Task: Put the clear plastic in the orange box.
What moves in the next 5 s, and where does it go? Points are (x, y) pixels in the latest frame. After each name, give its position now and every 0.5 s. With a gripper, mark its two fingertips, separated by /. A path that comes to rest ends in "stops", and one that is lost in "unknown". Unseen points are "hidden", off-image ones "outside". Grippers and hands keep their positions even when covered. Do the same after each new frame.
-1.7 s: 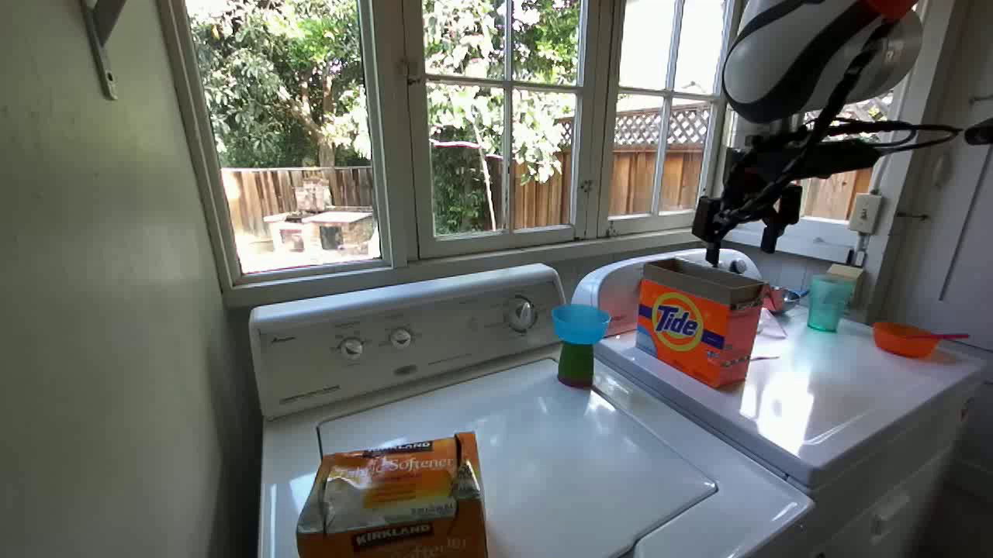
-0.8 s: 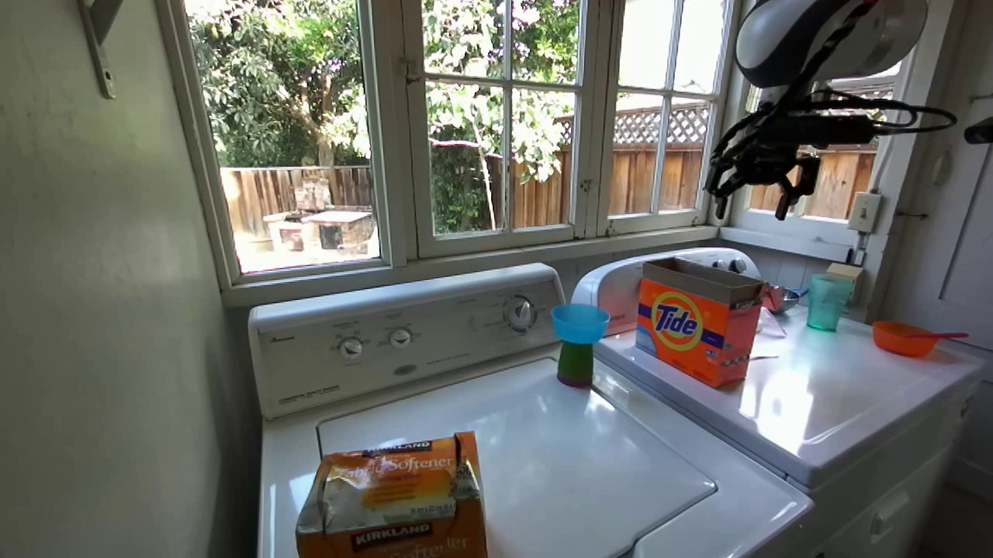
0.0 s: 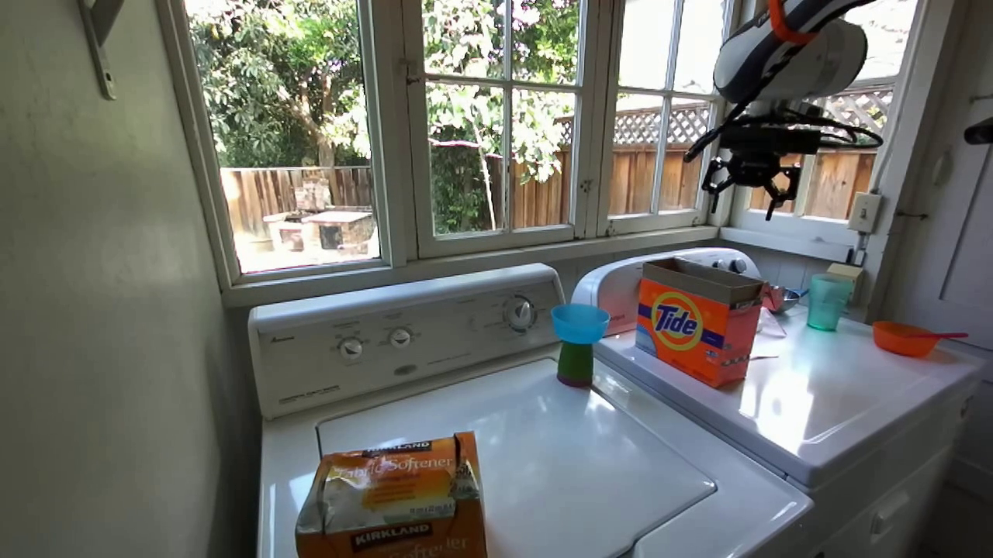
gripper: (767, 220)/(717, 214) (780, 216)/(730, 213) (796, 235)/(747, 233) (794, 235)/(745, 234) (803, 239)/(758, 241) (814, 252)/(770, 256) (809, 254)/(771, 261) (813, 264)/(782, 272) (812, 262)/(780, 270) (804, 256)/(775, 266) (785, 261)/(758, 272)

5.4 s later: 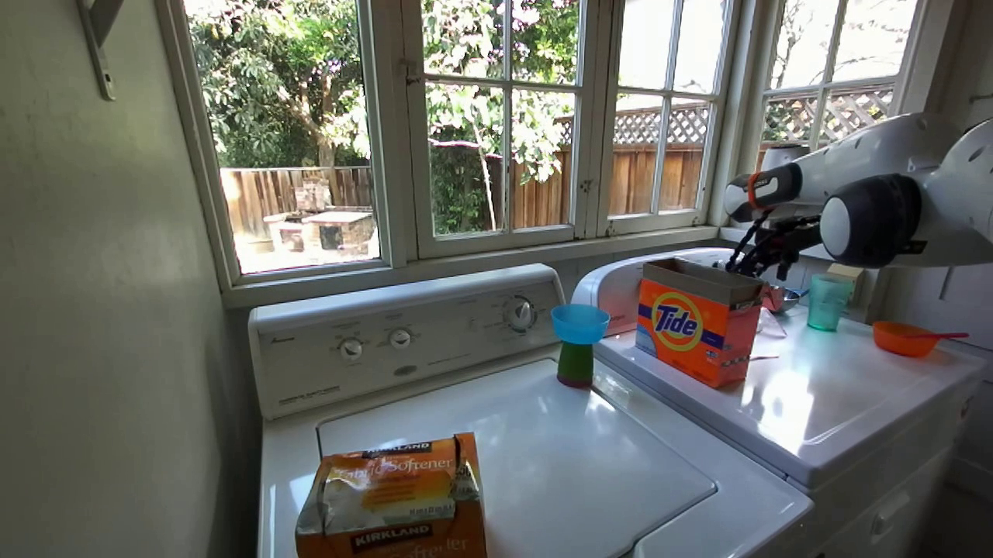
orange Tide box: (700, 322) (696, 322) (687, 319) (673, 315) stops
gripper: (782, 280)/(755, 291) (789, 286)/(761, 297) (781, 292)/(754, 303) (777, 312)/(749, 323) (777, 305)/(748, 316) (756, 291)/(730, 302) (754, 290)/(727, 302) (761, 301)/(733, 311) (762, 315)/(741, 320) (753, 321)/(751, 321) (747, 329)/(747, 329)

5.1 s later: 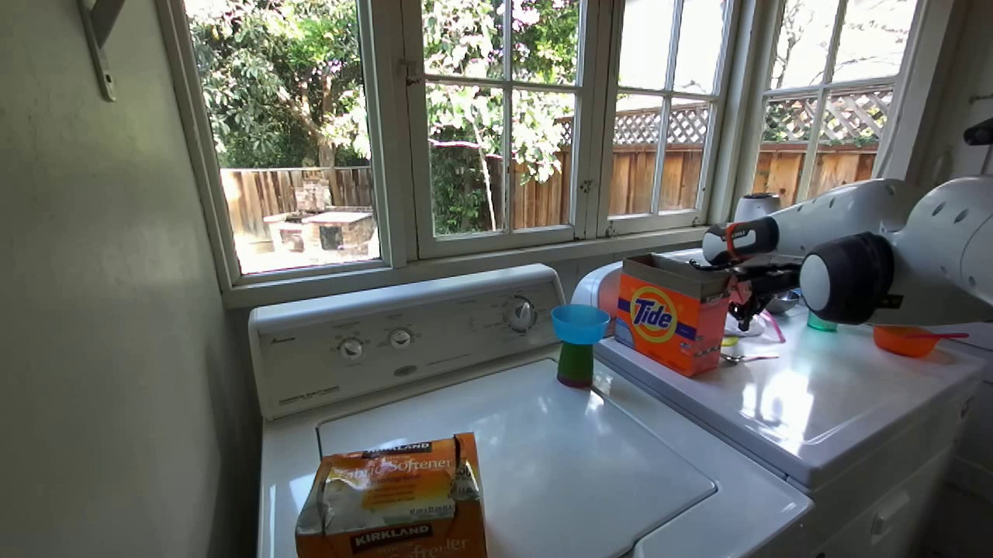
gripper: (745, 329)/(745, 330) (737, 322)/(736, 322) (731, 322)/(731, 322) (738, 308)/(734, 314) (760, 296)/(738, 303) (784, 303)/(751, 305) (789, 307)/(754, 308) (789, 326)/(754, 321) (793, 333)/(759, 325) (782, 325)/(750, 315) (777, 336)/(745, 324)

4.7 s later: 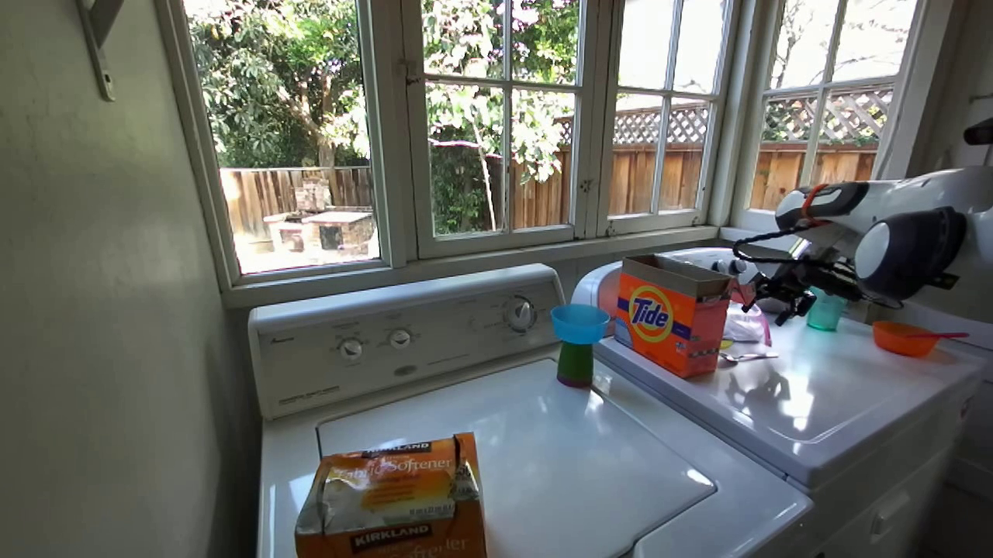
clear plastic zip bag: (734, 319) (734, 319) (734, 319) (732, 317) (734, 313) (730, 296) (729, 281) (739, 275) (751, 277) (755, 277) (759, 276)
gripper: (778, 326)/(747, 314) (774, 343)/(743, 331) (755, 341)/(744, 336) (746, 330)/(745, 329) (753, 314)/(752, 314) (742, 283)/(741, 283) (732, 248)/(731, 248) (753, 238)/(752, 238) (763, 237)/(762, 236) stops

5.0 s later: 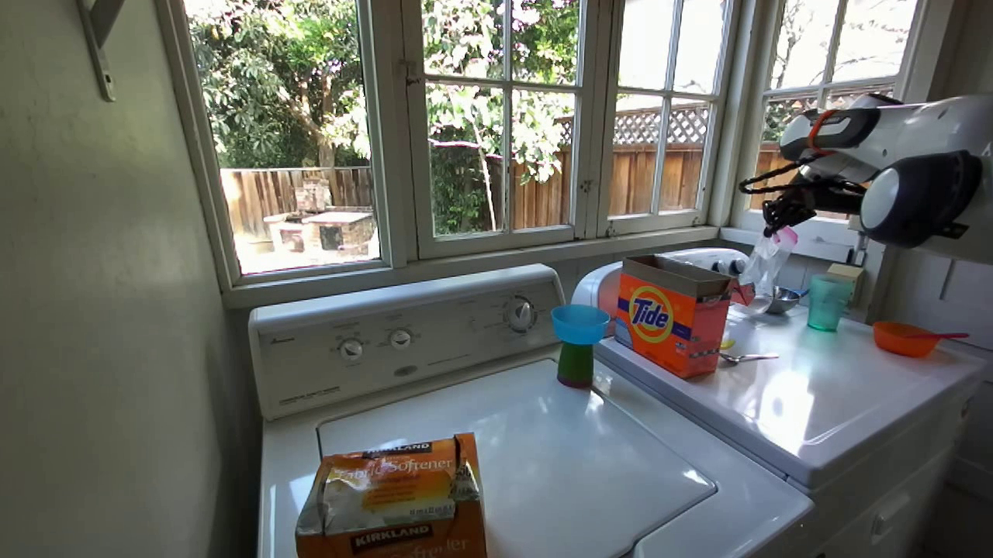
clear plastic zip bag: (759, 276) (754, 259) (747, 222) (745, 197) (751, 179) (748, 176) (736, 166) (730, 159) (732, 158) (732, 147) (739, 134)
gripper: (769, 236)/(767, 236) (764, 231)/(762, 230) (757, 179)/(756, 180) (759, 152)/(759, 152) (770, 129)/(770, 129) (766, 129)/(766, 130) (754, 122)/(754, 123) (755, 106)/(756, 107) (759, 105)/(759, 106) (760, 99)/(761, 100) (770, 75)/(769, 76)

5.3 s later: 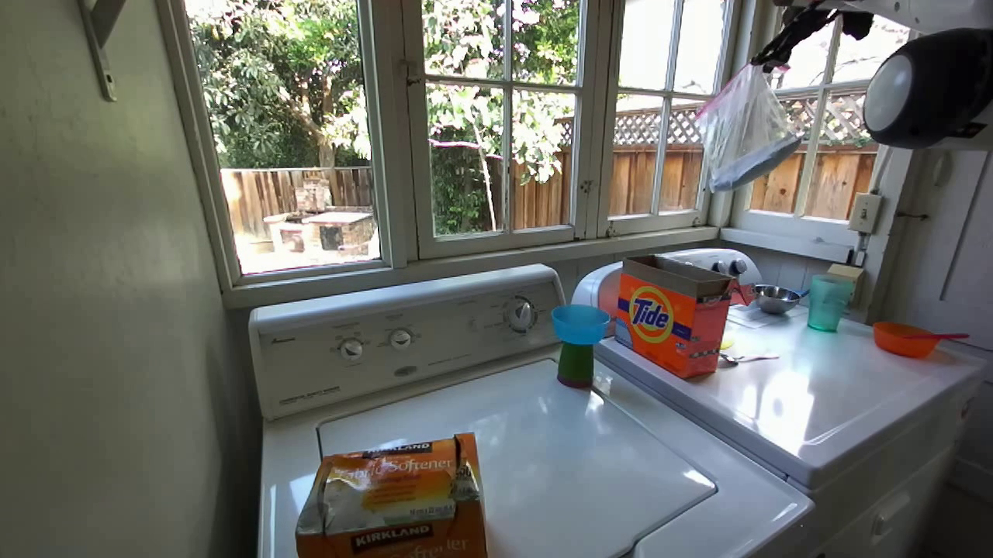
clear plastic zip bag: (746, 130) (738, 113) (738, 112) (738, 112) (729, 115) (708, 122) (682, 134) (676, 153) (698, 176) (703, 189) (703, 195)
gripper: (767, 69)/(766, 70) (769, 52)/(768, 53) (769, 51)/(769, 53) (769, 51)/(769, 53) (768, 53)/(768, 54) (738, 64)/(738, 65) (705, 83)/(704, 84) (685, 101)/(685, 102) (702, 124)/(702, 125) (709, 138)/(710, 139) (705, 141)/(706, 142)

